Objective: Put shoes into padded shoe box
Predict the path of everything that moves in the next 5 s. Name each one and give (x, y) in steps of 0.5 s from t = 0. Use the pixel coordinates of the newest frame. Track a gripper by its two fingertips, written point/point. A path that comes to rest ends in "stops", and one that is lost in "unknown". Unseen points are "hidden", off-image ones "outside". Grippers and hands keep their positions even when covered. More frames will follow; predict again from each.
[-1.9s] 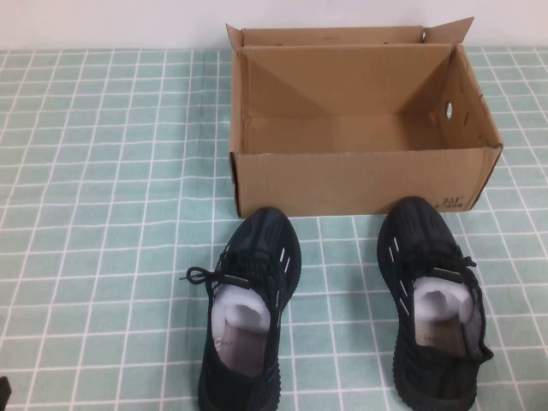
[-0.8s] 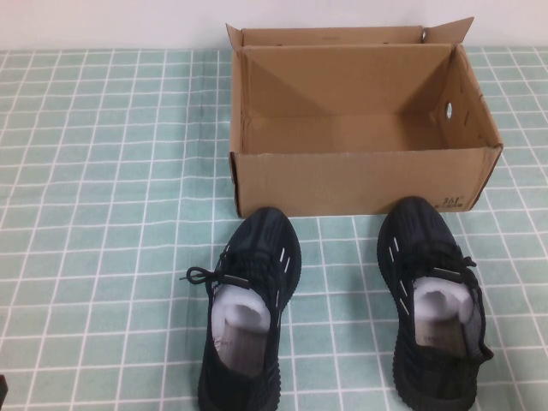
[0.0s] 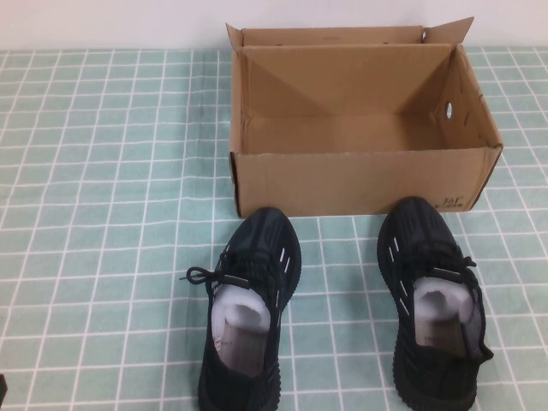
black sneaker: (432, 304) (432, 304) (432, 304) (432, 304) (432, 304) (432, 304) (359, 286) (310, 179) (298, 78) (316, 71) (331, 75)
robot's right gripper: outside outside outside outside (465, 306)/(476, 281) (436, 282)/(439, 275) (404, 257)/(404, 256) (326, 110)/(327, 109) (358, 18)/(358, 18) (348, 6)/(348, 7) (340, 36)/(341, 36)

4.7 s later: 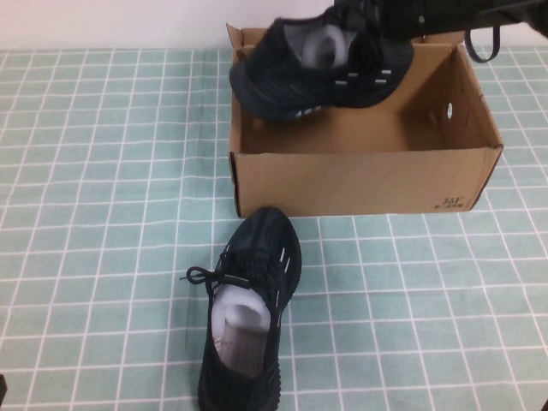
black sneaker: (323, 69) (337, 79) (351, 92) (360, 111) (360, 116) stops
robot's left gripper: outside outside outside outside outside outside outside outside outside outside (67, 255)/(67, 255)
robot's right gripper: (342, 23)/(343, 23) (342, 33)/(342, 33) (356, 45)/(356, 45) (353, 80)/(353, 80) (340, 61)/(366, 64) outside outside outside outside outside outside

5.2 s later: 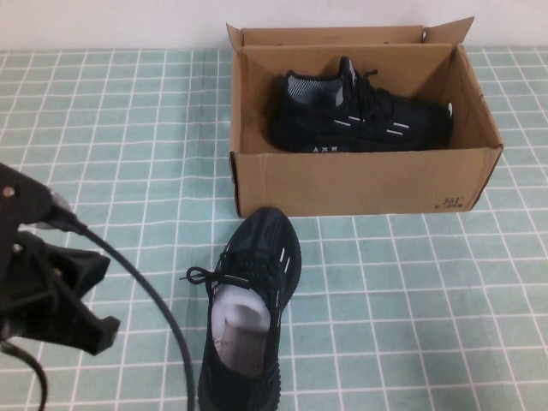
black sneaker: (248, 310) (248, 310) (248, 310) (248, 310) (248, 310) (248, 310) (289, 315) (382, 147) (399, 76) (386, 106) (376, 125)
robot's left gripper: (101, 266)/(101, 266) (144, 256)/(144, 256) (164, 250)/(164, 250) (245, 268)/(248, 292) (245, 271)/(247, 307) (249, 284)/(249, 289) (270, 273)/(270, 274) (389, 67)/(390, 68) outside (404, 65)/(405, 65) (406, 86)/(407, 85)

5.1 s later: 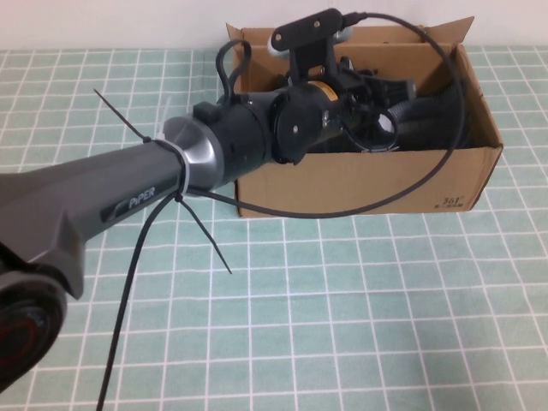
black sneaker: (374, 128) (369, 138) stops
robot's left gripper: (406, 90)/(407, 89) (394, 109)/(401, 107) (380, 131)/(388, 131) (295, 60)/(300, 63) (187, 41)/(193, 46) (219, 146)/(224, 151) (226, 286)/(229, 292) (134, 327)/(137, 337) (116, 331)/(119, 342) (115, 323)/(117, 333) (120, 273)/(120, 273)

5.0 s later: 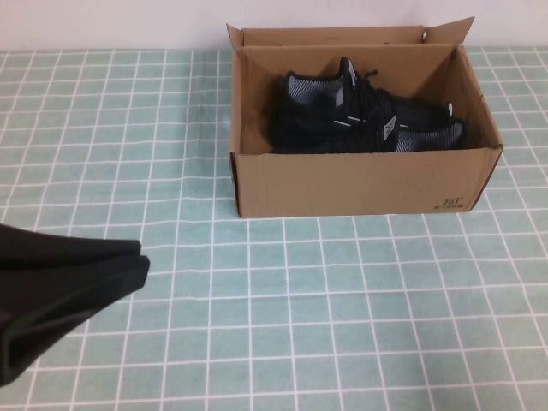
robot's left gripper: (120, 273)/(120, 273) (44, 192)/(44, 193) outside (20, 401)/(20, 402) (12, 393)/(12, 393) outside stops

